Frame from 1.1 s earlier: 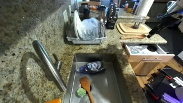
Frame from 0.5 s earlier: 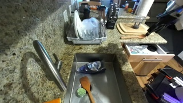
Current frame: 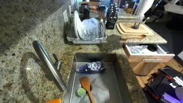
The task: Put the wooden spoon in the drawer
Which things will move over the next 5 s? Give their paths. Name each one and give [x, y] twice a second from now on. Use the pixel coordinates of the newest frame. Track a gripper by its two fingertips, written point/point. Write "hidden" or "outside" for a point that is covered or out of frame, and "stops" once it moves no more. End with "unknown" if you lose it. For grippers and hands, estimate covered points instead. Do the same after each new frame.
wooden spoon: [134, 37] [134, 37] [134, 37] [134, 37] [134, 37] [134, 37] [134, 37] [135, 37] [139, 33] [151, 40] [150, 42]
gripper: [152, 22]/[143, 21] [145, 26]/[136, 24] [140, 30]/[132, 28] [139, 35]/[131, 32] [138, 36]/[131, 33] [140, 39]/[133, 37] [137, 39]/[133, 37] [136, 38]/[134, 37] [141, 30]/[139, 29] [154, 38]/[152, 37] [153, 41]/[150, 41]

